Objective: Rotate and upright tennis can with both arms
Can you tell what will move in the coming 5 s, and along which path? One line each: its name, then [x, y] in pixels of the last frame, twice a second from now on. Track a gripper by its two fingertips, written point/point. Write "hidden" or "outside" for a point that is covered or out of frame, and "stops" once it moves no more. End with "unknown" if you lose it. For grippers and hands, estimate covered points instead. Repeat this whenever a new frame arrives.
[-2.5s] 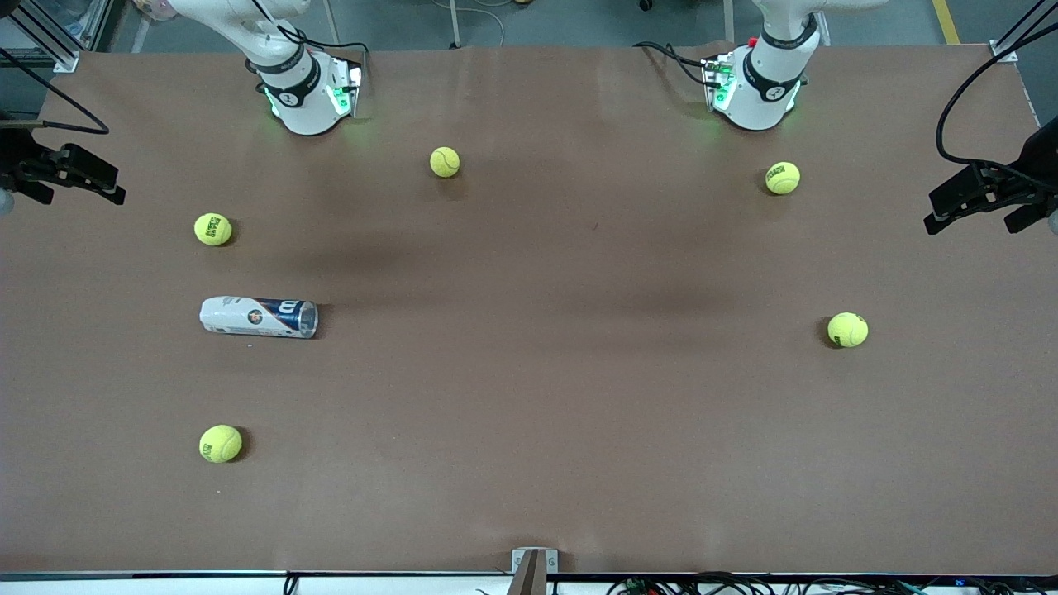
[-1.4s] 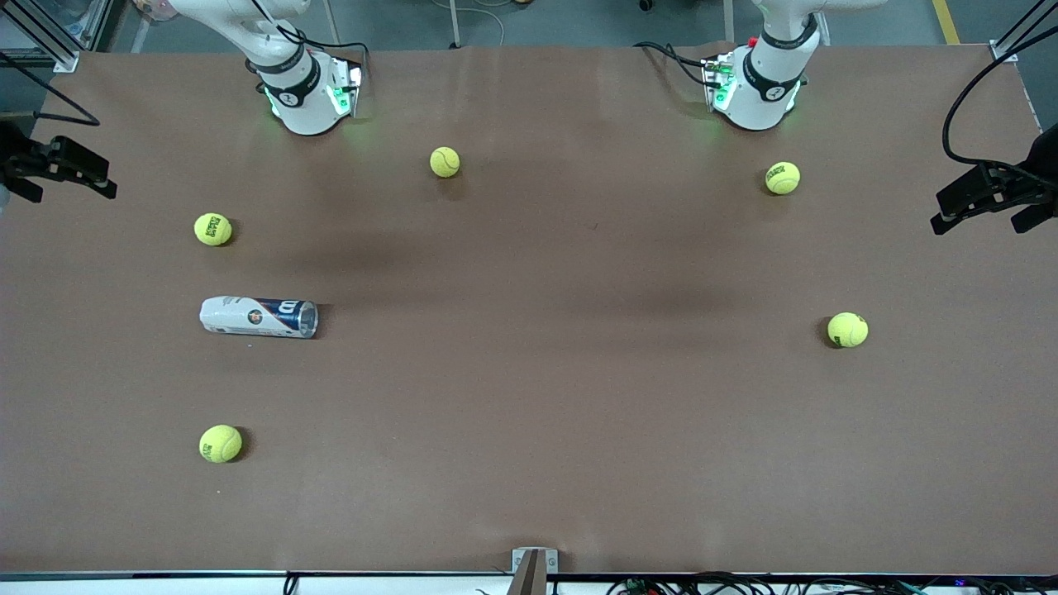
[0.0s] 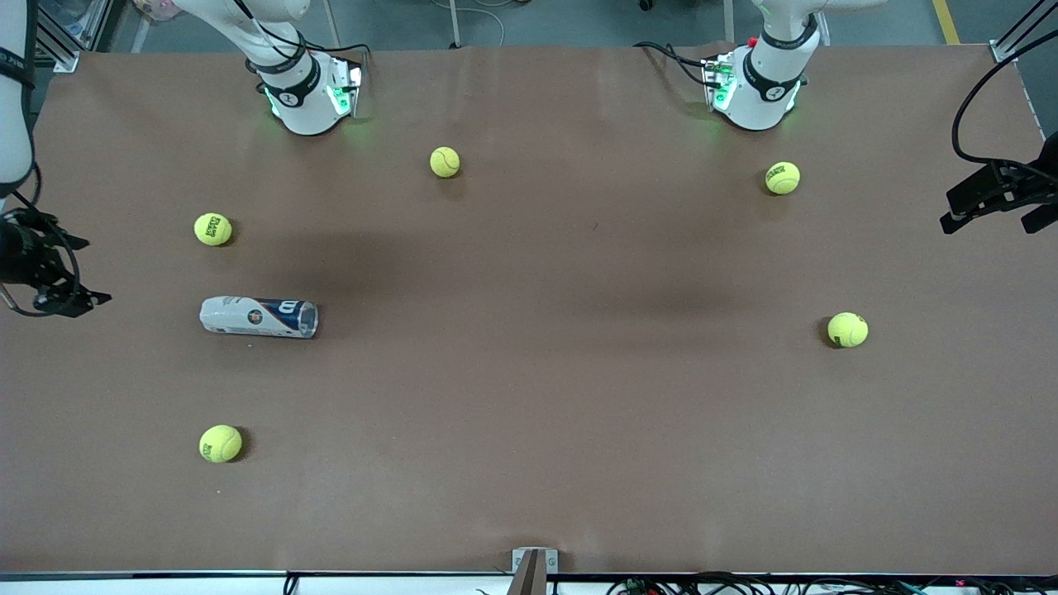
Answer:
white and blue tennis can: [260, 317] [260, 317] [260, 317] [260, 317] [261, 316] [264, 310] [291, 299] [384, 291] [487, 290] [540, 299] [590, 308]
robot's right gripper: [81, 247]/[102, 297] [168, 269]/[172, 318] [227, 285]/[226, 330] [242, 295]/[241, 338] [252, 297]/[251, 338] [256, 292]/[257, 326] [274, 280]/[275, 316] [368, 272]/[369, 310] [490, 276]/[493, 311] [557, 290]/[566, 321] [575, 302]/[584, 330]

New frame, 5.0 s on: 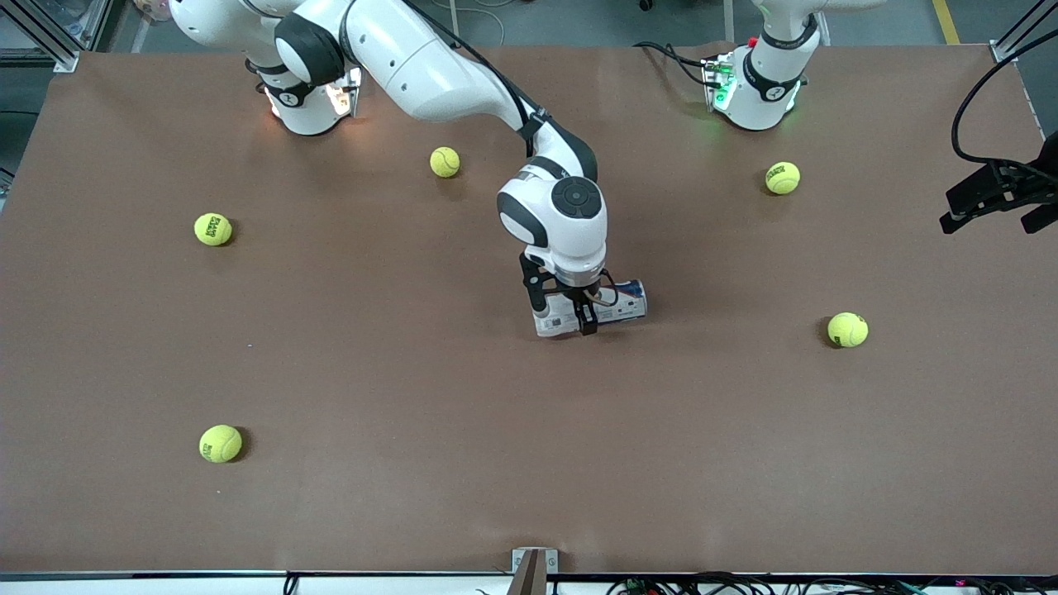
robot's left gripper: [947, 227]/[1022, 226] [925, 230]/[999, 228] [864, 265]/[930, 262] [773, 273]/[824, 270] [707, 287]/[743, 280] [673, 288]/[694, 283] [663, 293]/[671, 291] [649, 303]/[652, 302] [632, 303]/[635, 302] [631, 308]/[631, 308] [640, 308]/[640, 308]
robot's right gripper: [575, 301]/[584, 329] [581, 307]/[589, 334] [579, 302]/[592, 336] [582, 294]/[594, 331] [579, 280]/[591, 320] [479, 306]/[509, 348] [345, 343]/[390, 373] [192, 339]/[247, 350] [97, 327]/[156, 327] [70, 329]/[131, 331] [88, 320]/[148, 324]

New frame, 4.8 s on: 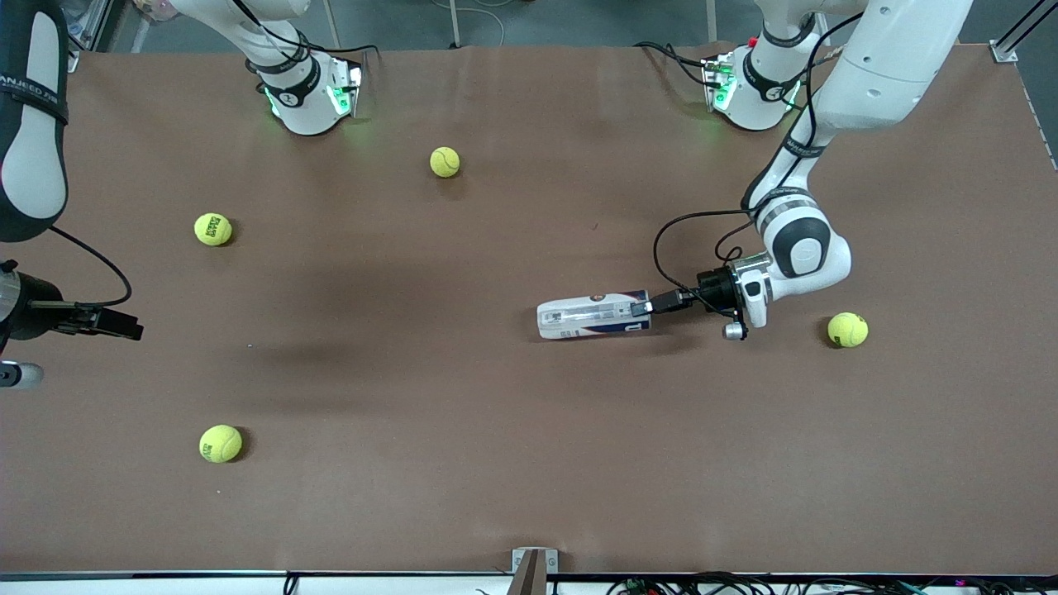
white and blue tennis can: [593, 316] [626, 309] [616, 293] [591, 274] [566, 255] [556, 251] stops
robot's left gripper: [633, 313]/[633, 313] [656, 311]/[658, 311] [647, 307]/[649, 306] [593, 277]/[596, 276] [545, 250]/[547, 249] [537, 249]/[543, 247] [526, 254]/[549, 246] [537, 275]/[589, 255] [672, 305]/[731, 286] [828, 298]/[899, 289] [920, 280]/[997, 283]
robot's right gripper: [77, 328]/[137, 333] [71, 300]/[133, 304] [67, 272]/[131, 274] [42, 237]/[110, 240] [36, 218]/[104, 222] [29, 201]/[99, 203] [36, 202]/[106, 203] [41, 203]/[110, 200] stops

